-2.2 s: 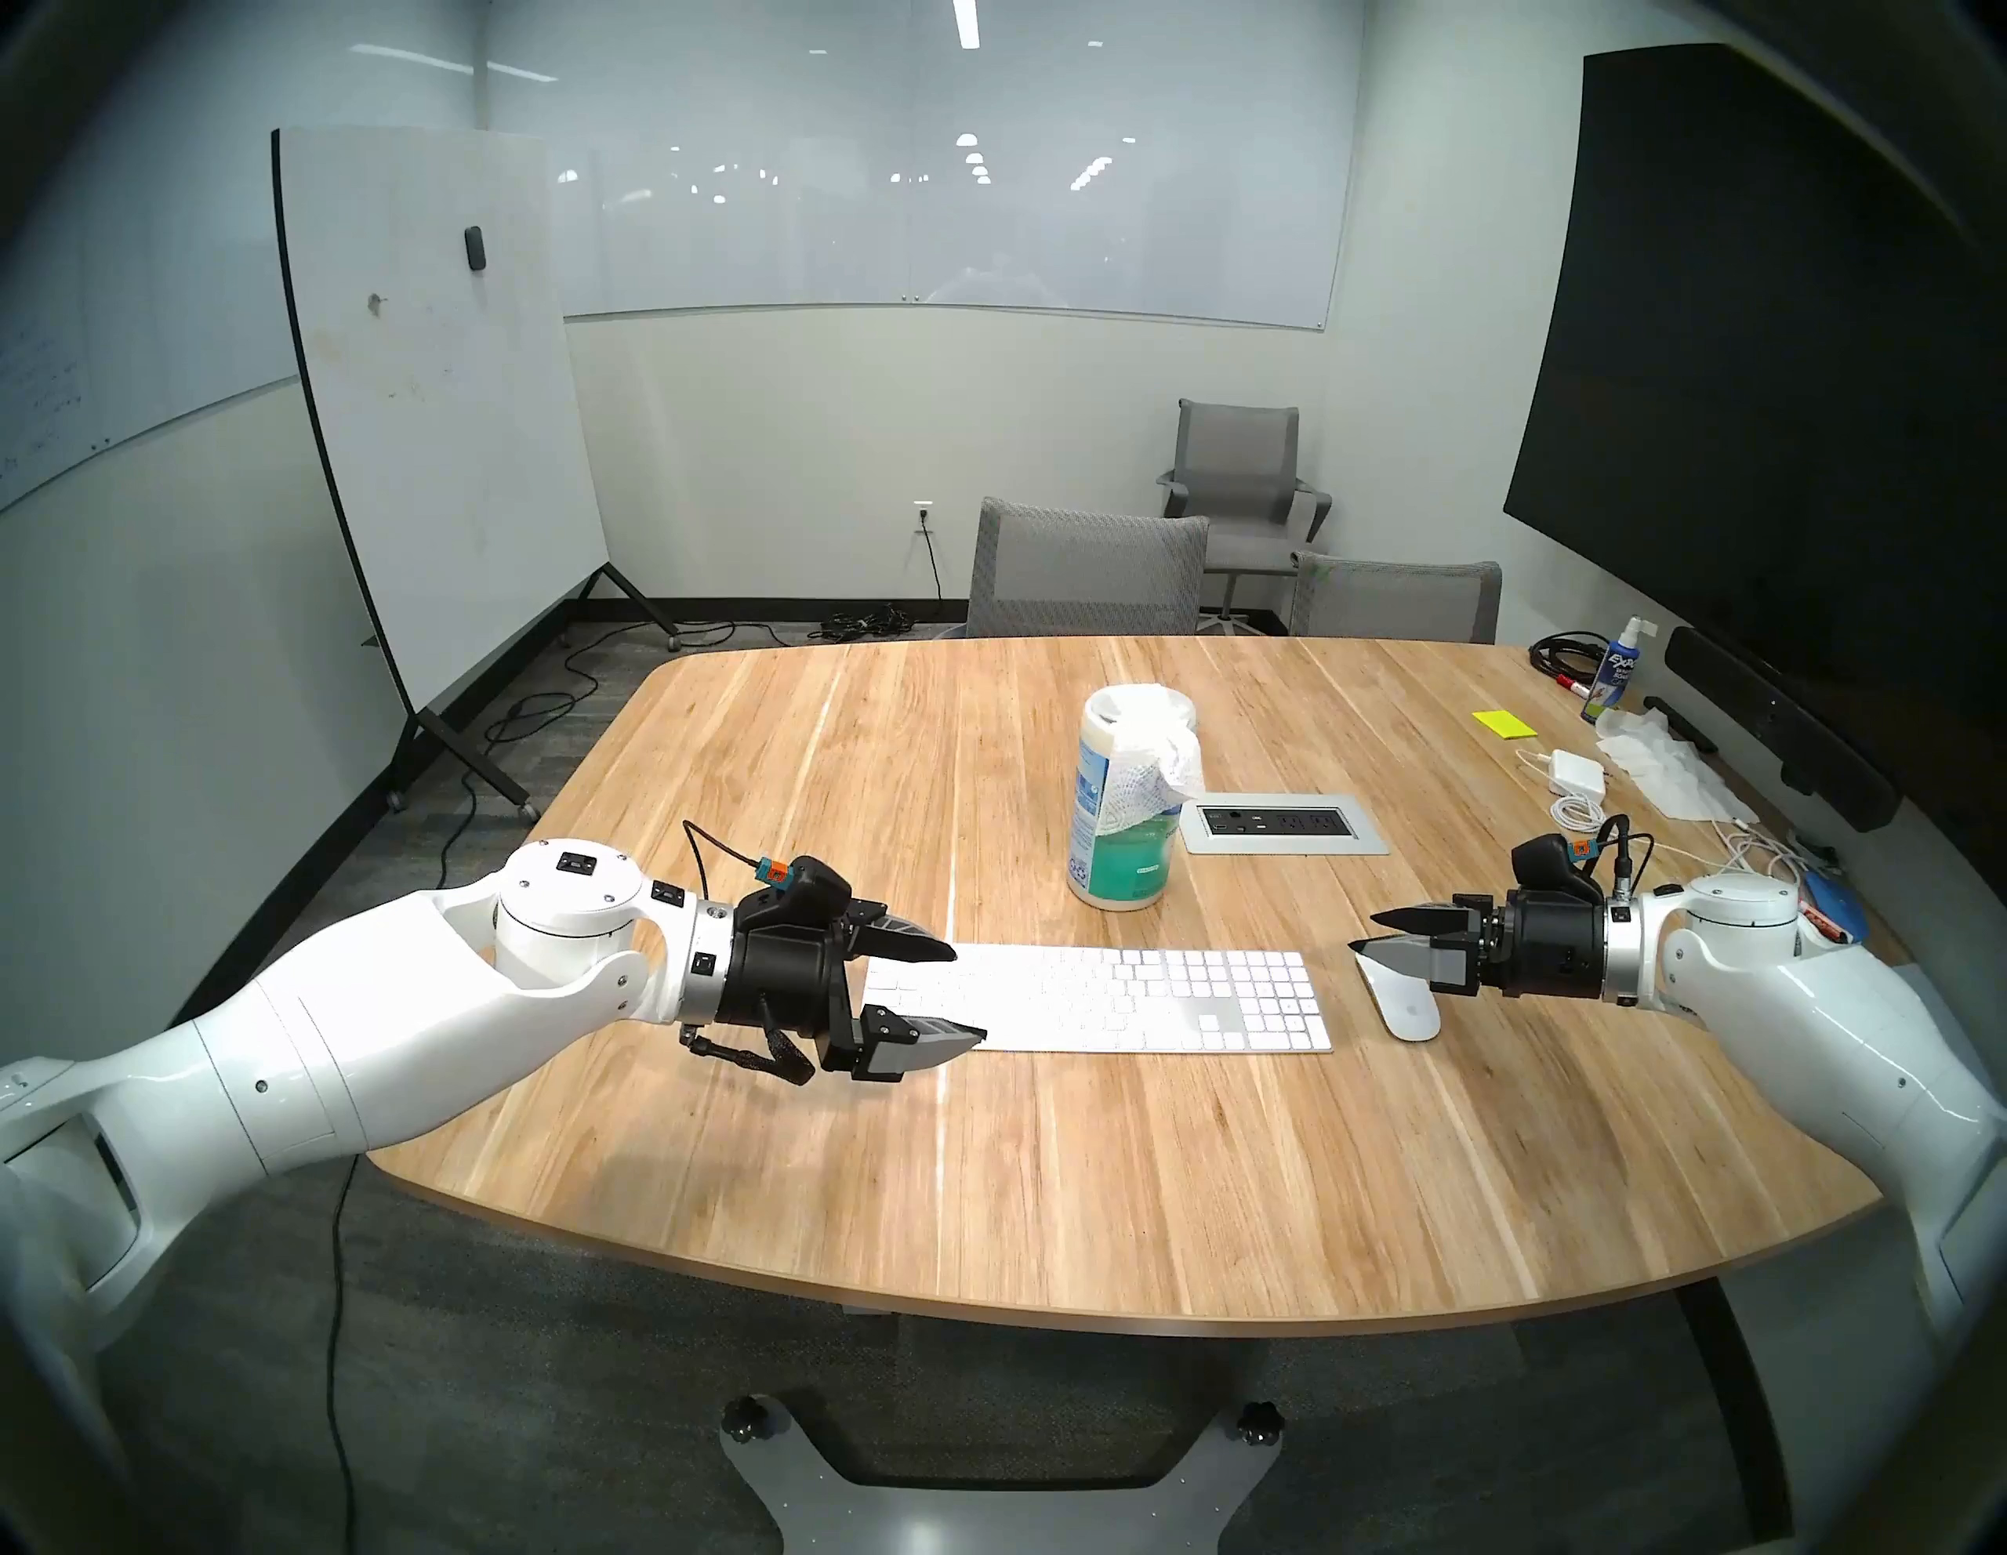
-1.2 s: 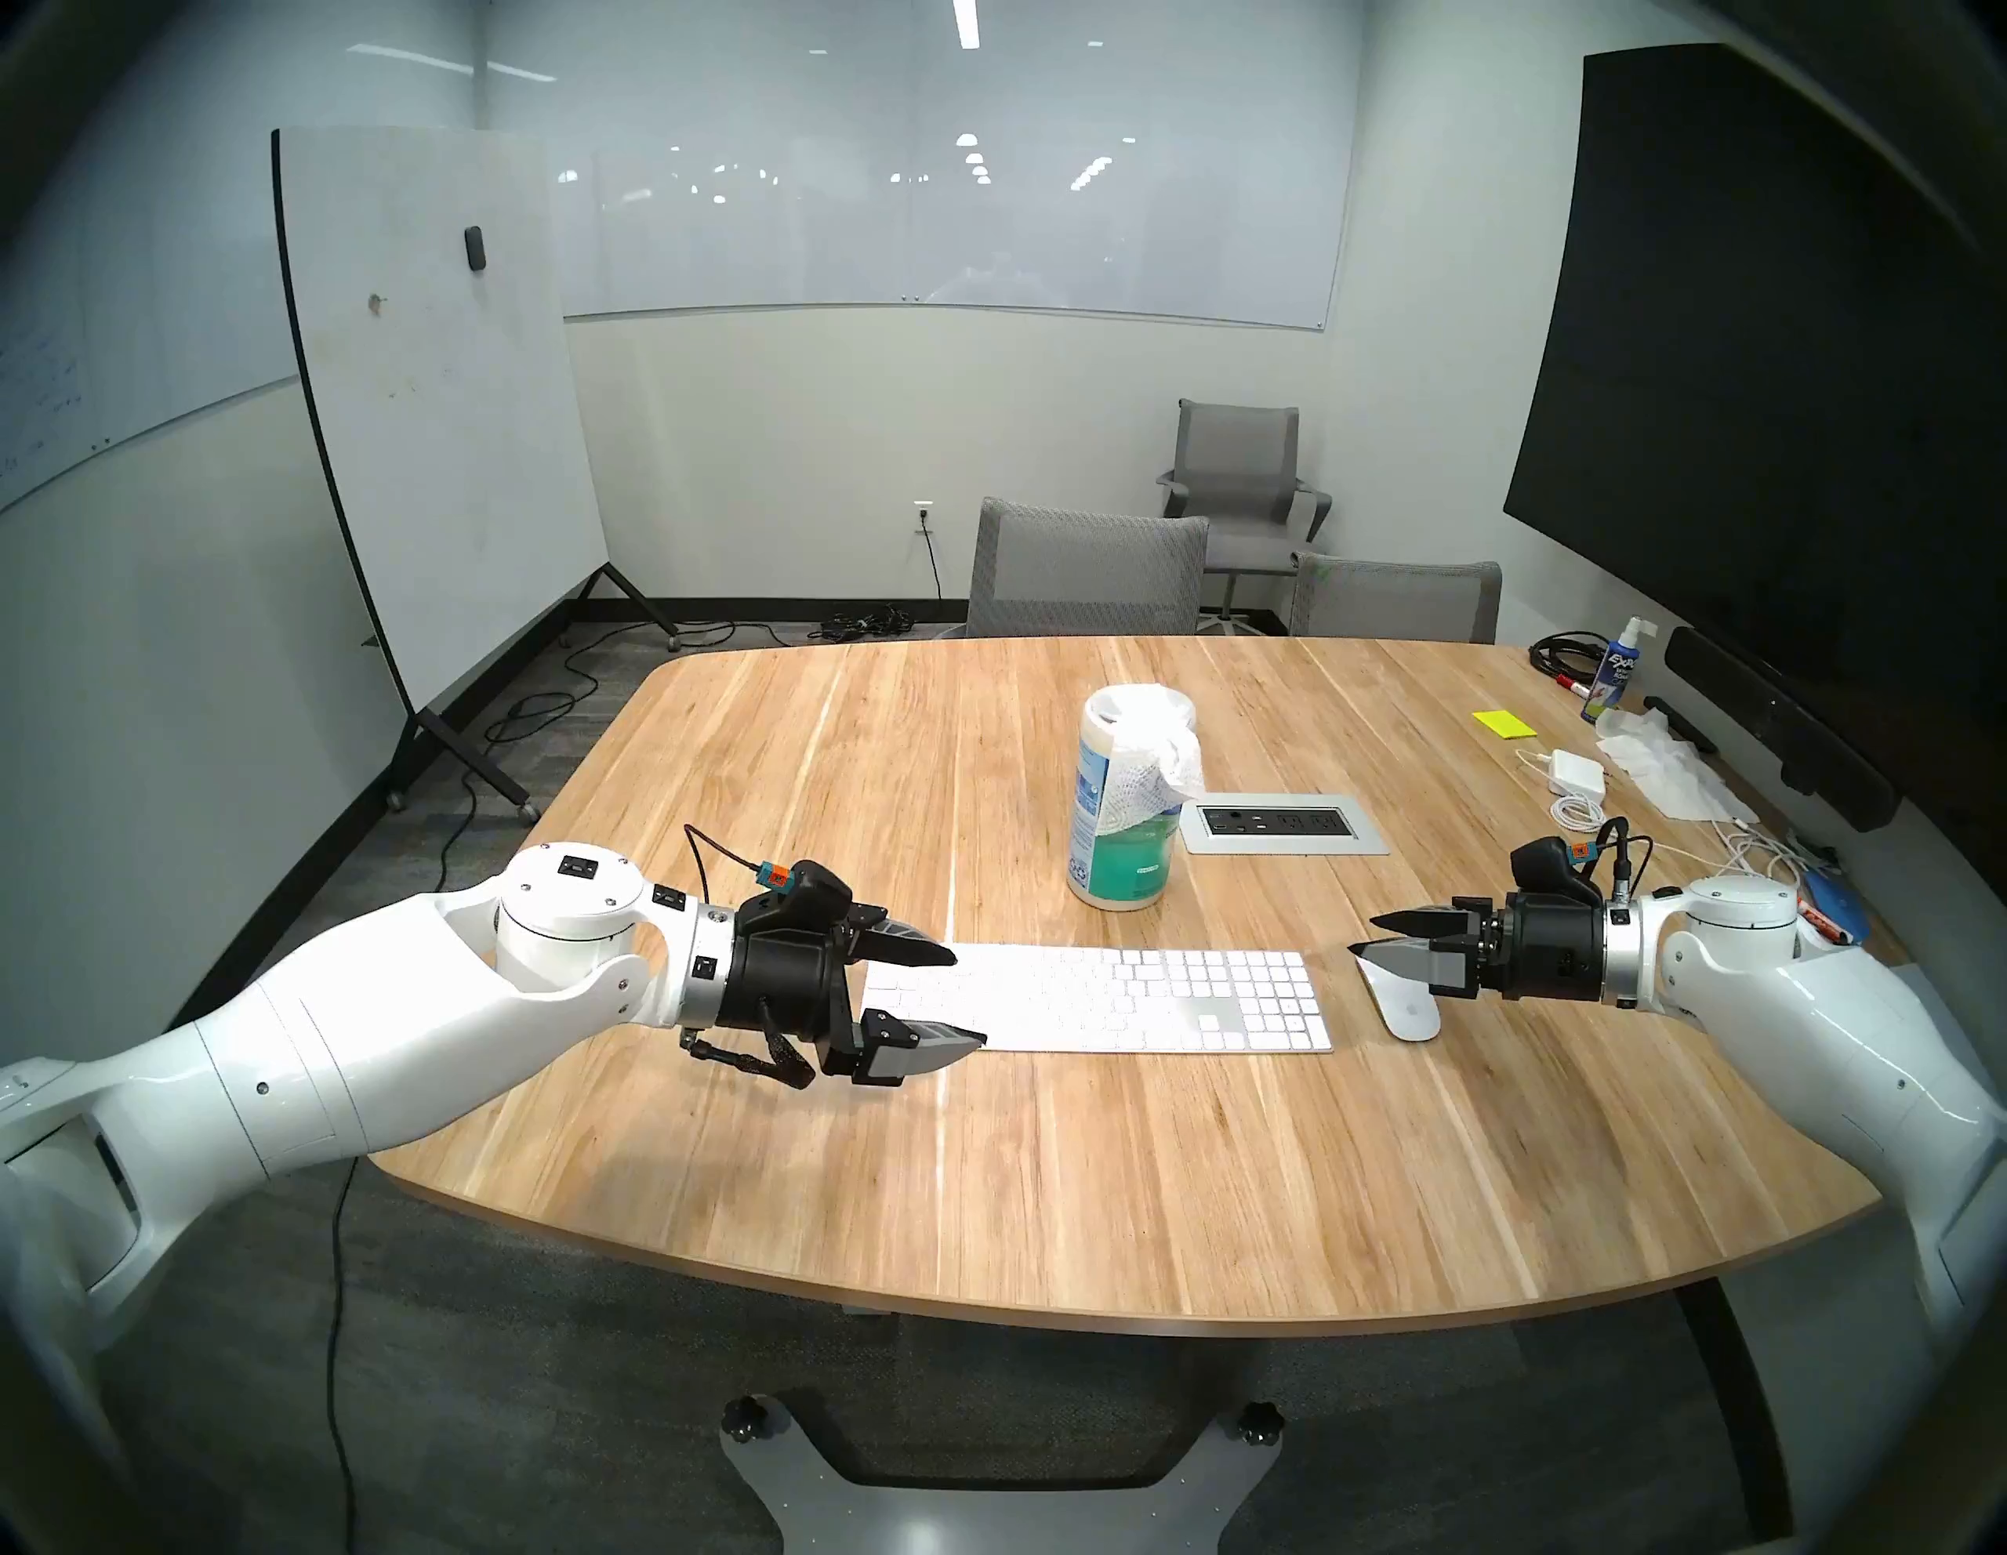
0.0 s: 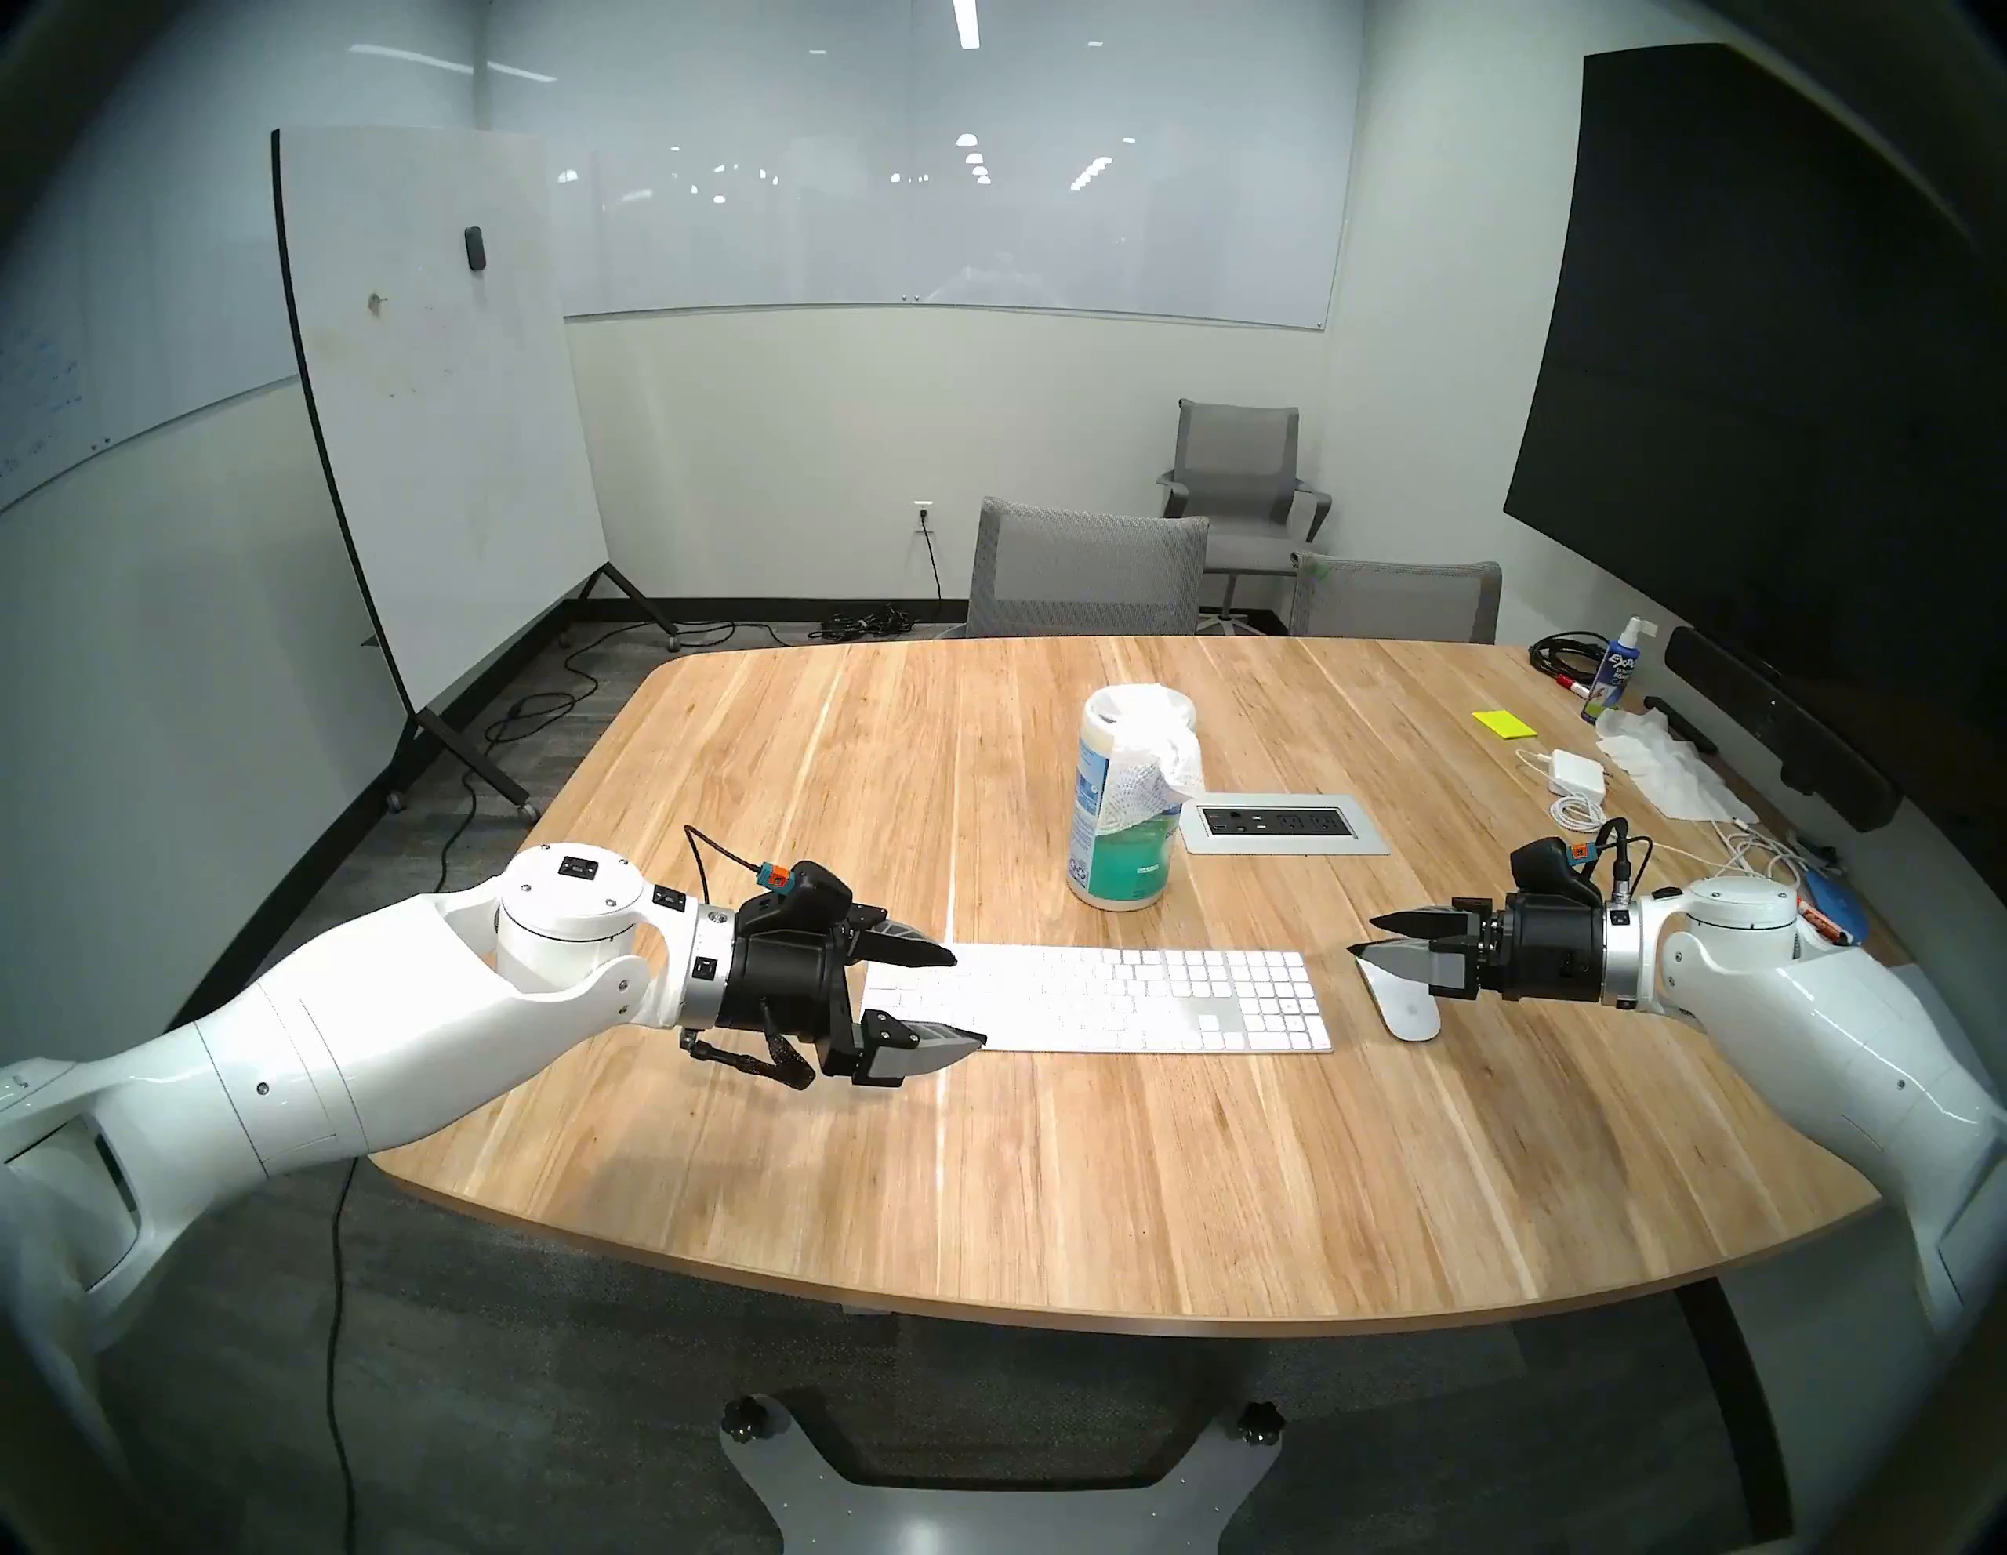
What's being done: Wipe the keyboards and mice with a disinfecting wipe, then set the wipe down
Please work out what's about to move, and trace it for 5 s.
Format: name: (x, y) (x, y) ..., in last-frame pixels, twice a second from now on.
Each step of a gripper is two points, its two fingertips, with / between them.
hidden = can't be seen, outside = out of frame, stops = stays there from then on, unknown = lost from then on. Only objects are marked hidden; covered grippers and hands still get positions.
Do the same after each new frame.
robot's left gripper: (958, 960)/(985, 1032) (955, 959)/(983, 1032) (944, 964)/(972, 1042) (887, 965)/(913, 1044) (835, 968)/(859, 1048) stops
robot's right gripper: (1375, 925)/(1355, 951) (1375, 925)/(1355, 951) (1375, 925)/(1355, 952) (1375, 925)/(1355, 952) (1375, 926)/(1355, 952) (1375, 926)/(1355, 952) (1372, 923)/(1351, 949) (1342, 897)/(1320, 924) (1271, 870)/(1237, 900) (1232, 837)/(1184, 861) (1219, 815)/(1162, 829)

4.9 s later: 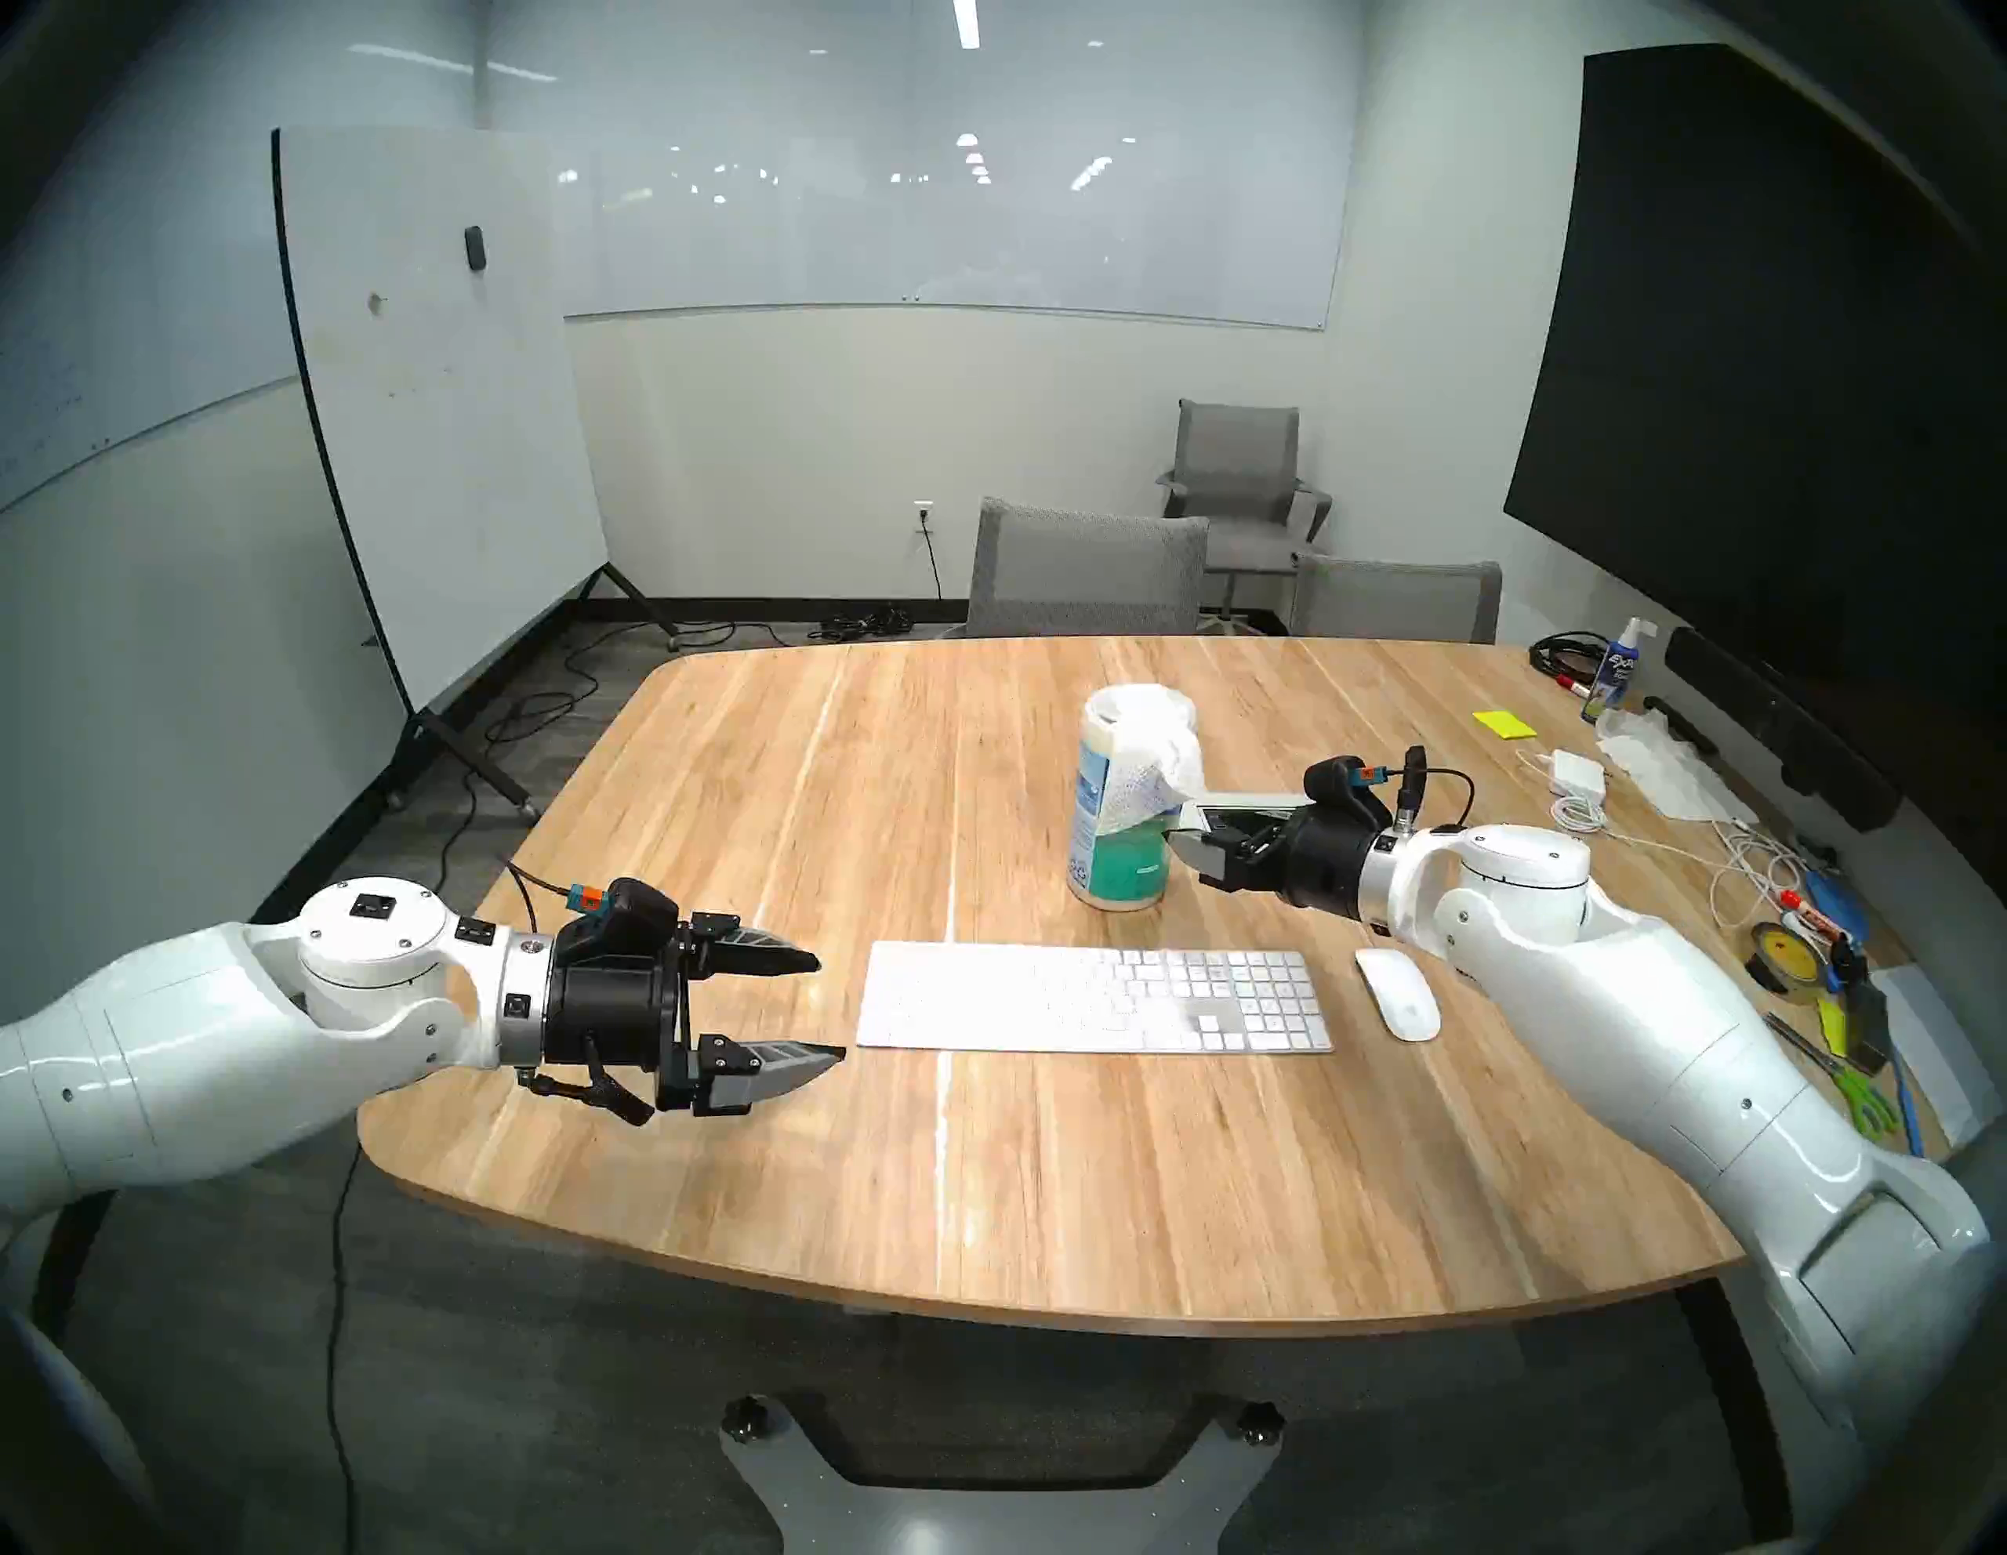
white disinfecting wipe: (1151, 768) (1151, 768) (1151, 768) (1151, 768) (1167, 784) (1196, 808) (1225, 832) (1251, 872) (1273, 934) (1264, 956) (1251, 972)
robot's right gripper: (1224, 821)/(1168, 837) (1203, 794)/(1145, 805) (1194, 787)/(1148, 796) (1178, 794)/(1176, 794) (1198, 805)/(1196, 806) (1230, 805)/(1228, 806) (1256, 800)/(1255, 800) (1295, 789)/(1293, 790) (1305, 879)/(1304, 881) (1294, 917)/(1292, 918) (1288, 941)/(1287, 943)

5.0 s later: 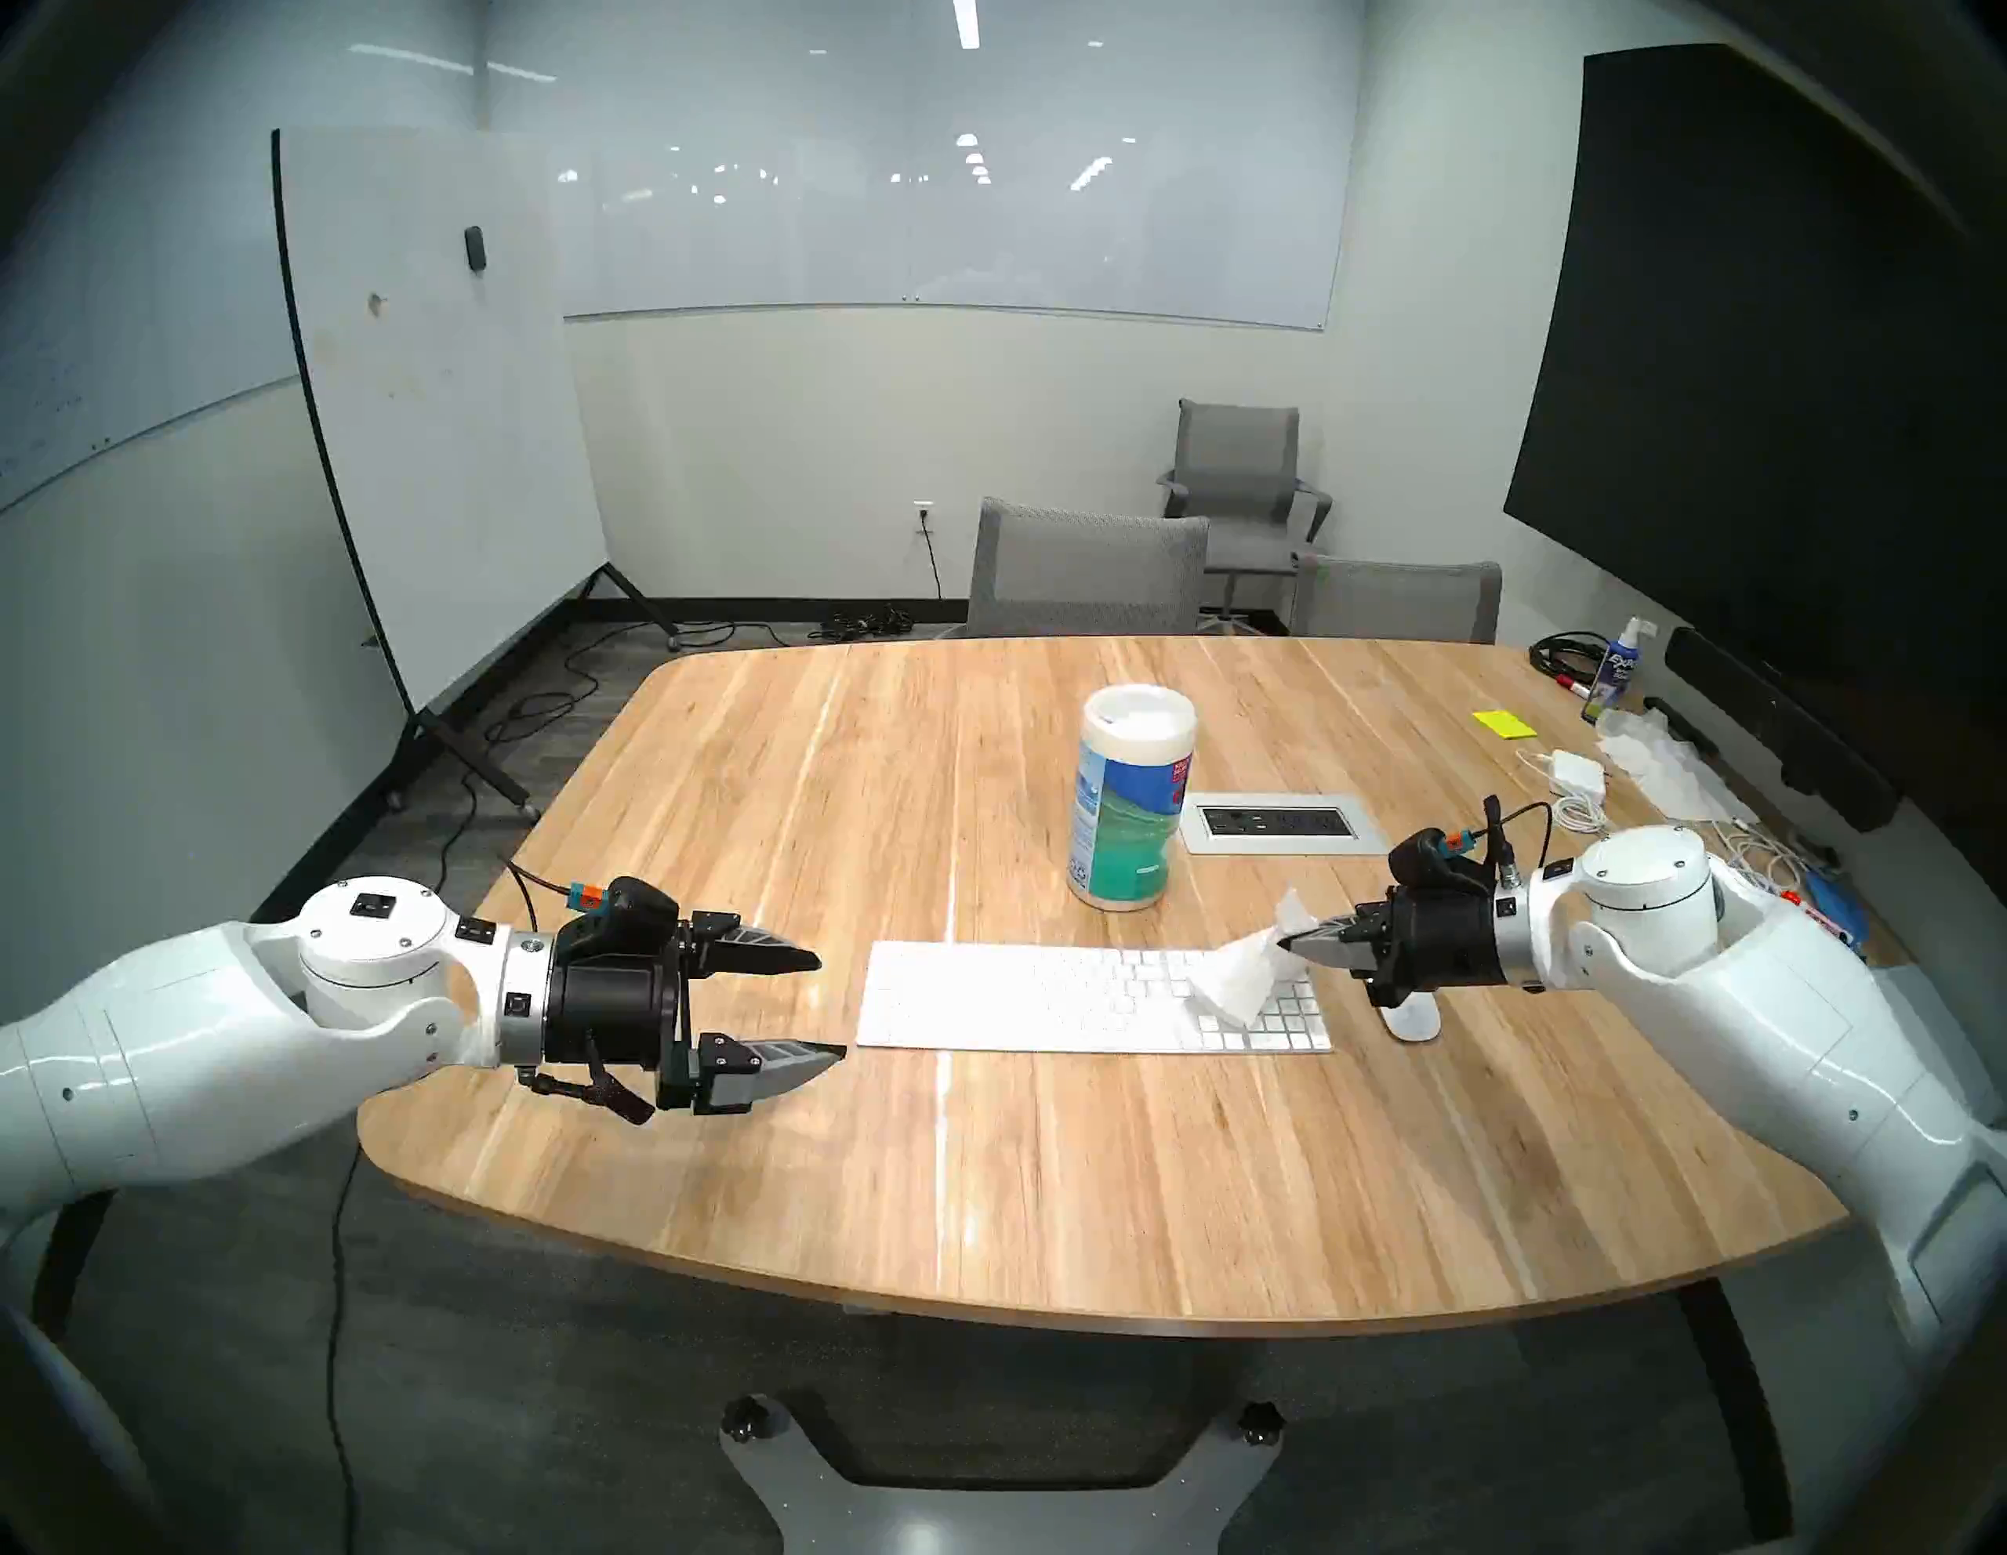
white disinfecting wipe: (1251, 972) (1261, 981) (1264, 984) (1267, 991) (1283, 1000) (1271, 1002) (1259, 1003) (1246, 995) stops
robot's right gripper: (1288, 941)/(1287, 943) (1308, 976)/(1307, 978) (1313, 997)/(1312, 999) (1314, 1010)/(1313, 1012) (1335, 1017)/(1335, 1019) (1335, 1024)/(1334, 1026) (1301, 1017)/(1300, 1020) (1290, 1008)/(1289, 1010) (1278, 983)/(1277, 986) (1278, 979)/(1277, 982) (1304, 1000)/(1303, 1003)

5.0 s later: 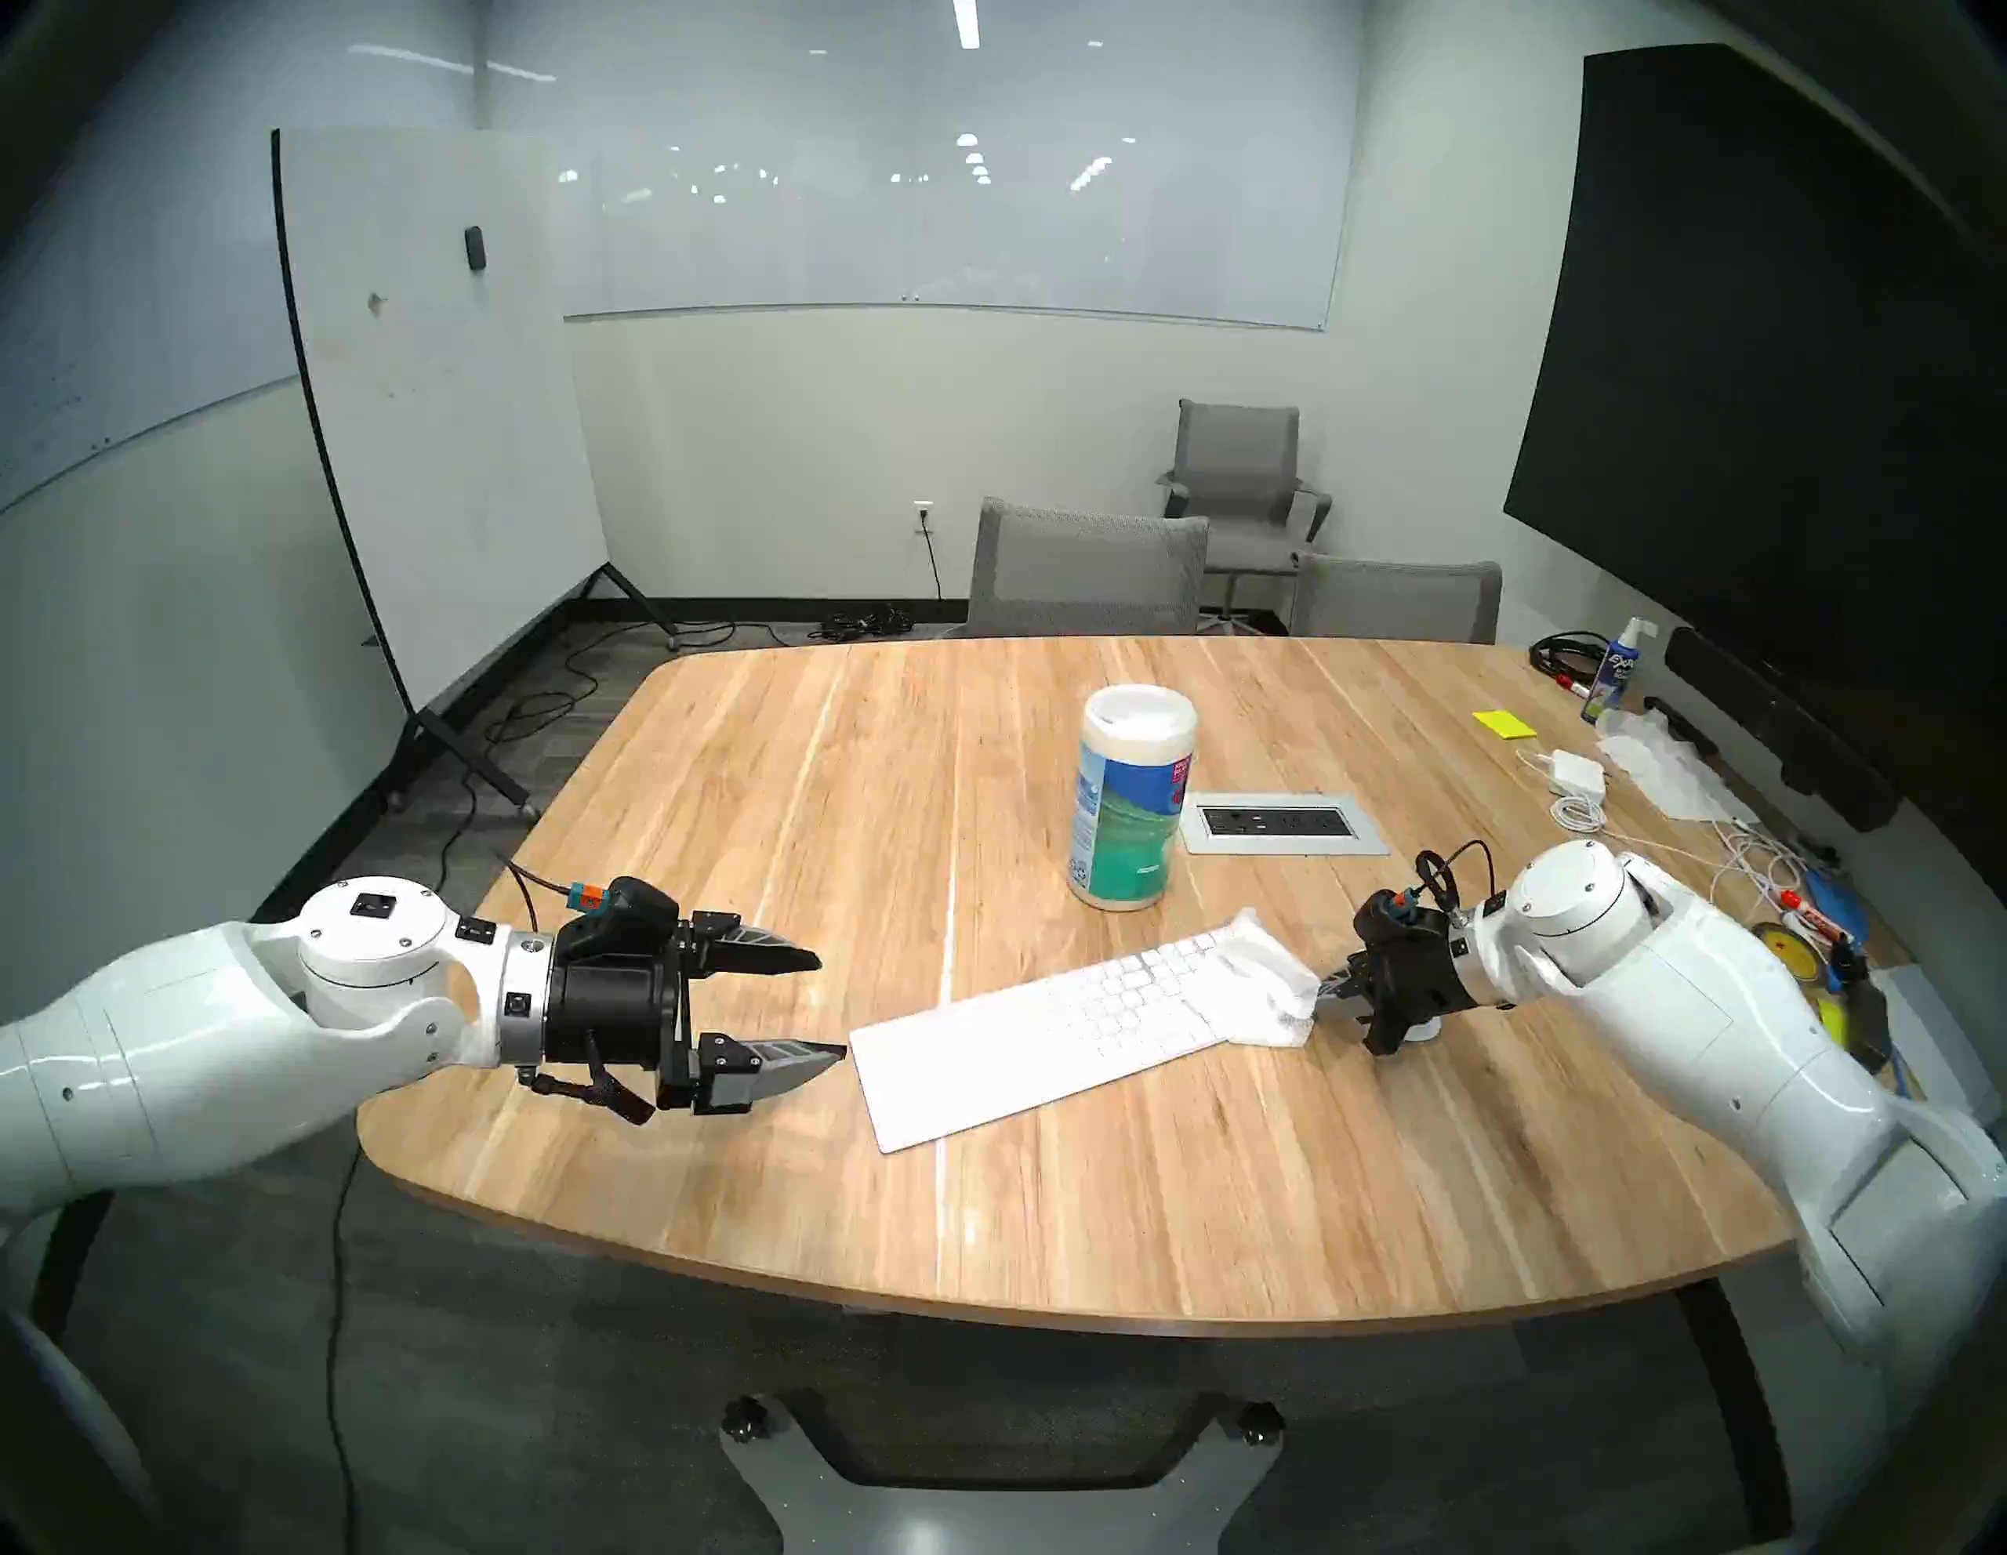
white disinfecting wipe: (1248, 984) (1264, 1000) (1254, 998) (1236, 982) (1214, 981) (1198, 1003) (1185, 1022) (1160, 1038) (1136, 1053) (1104, 1056) (1079, 1056)
robot's right gripper: (1304, 1000)/(1303, 1003) (1321, 1030)/(1321, 1033) (1301, 1002)/(1301, 1004) (1235, 987)/(1234, 990) (1187, 1004)/(1185, 1007) (1168, 1026)/(1167, 1029) (1157, 1046)/(1157, 1049) (1128, 1055)/(1127, 1058) (1115, 1079)/(1115, 1082) (1076, 1084)/(1075, 1087) (1045, 1079)/(1044, 1082)

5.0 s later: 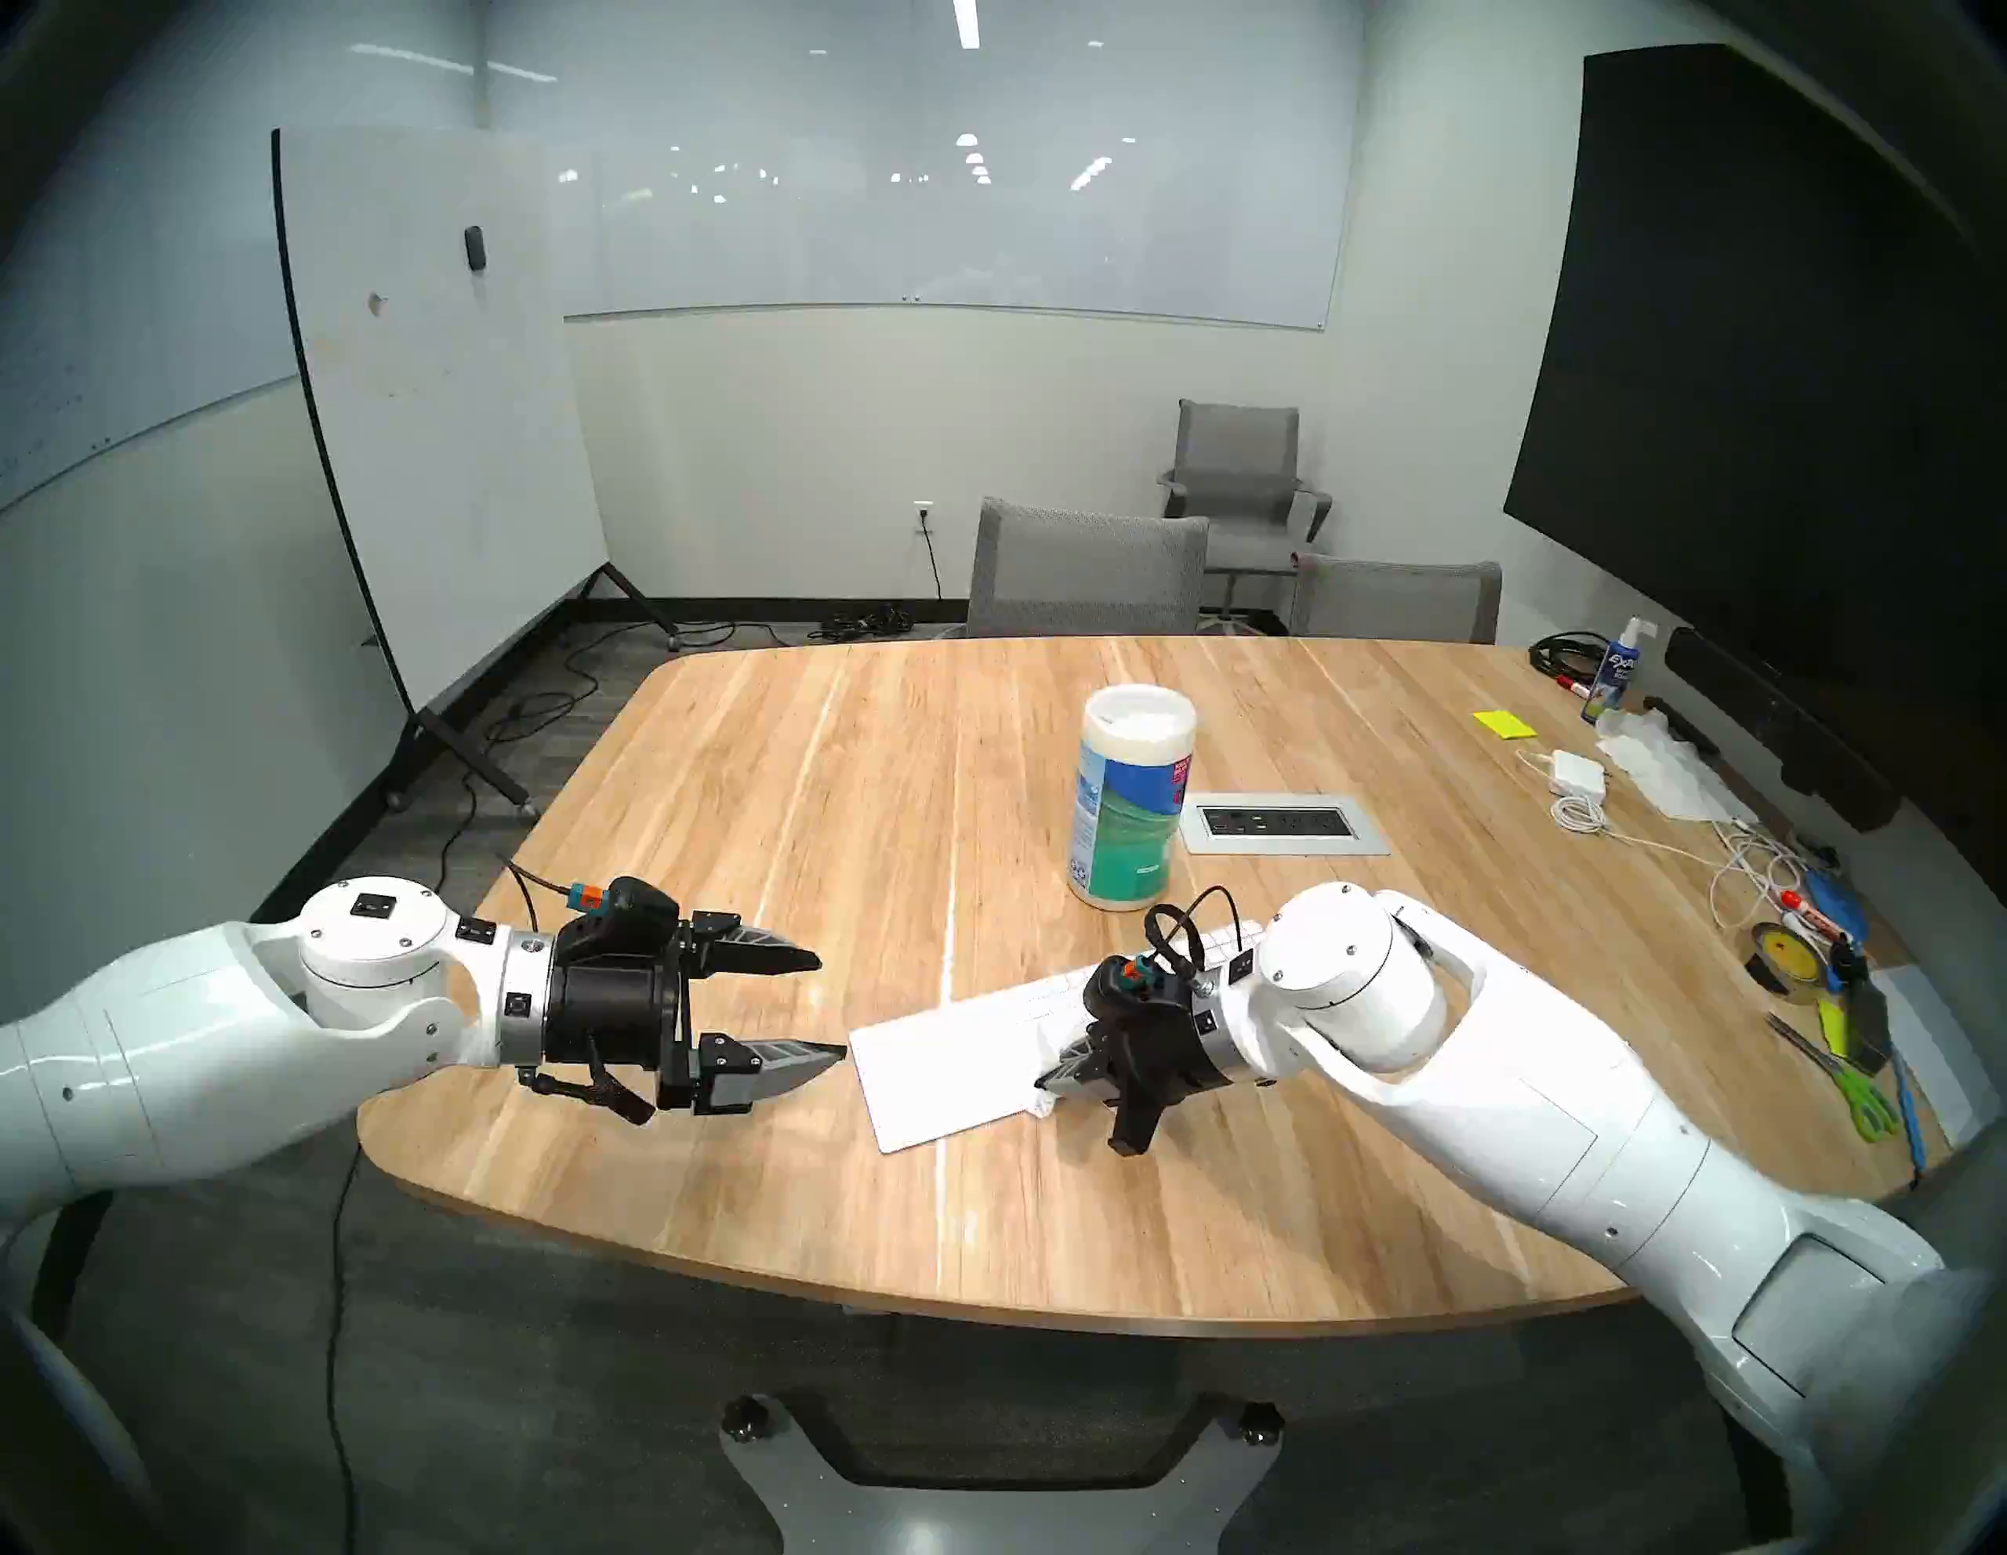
white disinfecting wipe: (1079, 1056) (1035, 1069) (1001, 1082) (982, 1089) (971, 1091) (966, 1092) (949, 1101) (920, 1114) (926, 1098) (932, 1072) (948, 1043)
robot's left gripper: (822, 963)/(845, 1043) (822, 963)/(845, 1043) (822, 963)/(845, 1043) (822, 963)/(845, 1042) (783, 968)/(800, 1050) (720, 975)/(739, 1051) stops
robot's right gripper: (1045, 1079)/(1044, 1082) (1005, 1091)/(1004, 1094) (967, 1104)/(966, 1107) (947, 1105)/(946, 1108) (940, 1106)/(939, 1109) (936, 1108)/(935, 1111) (924, 1114)/(923, 1117) (882, 1127)/(881, 1130) (879, 1087)/(878, 1090) (867, 1049)/(866, 1052) (897, 1026)/(896, 1029)

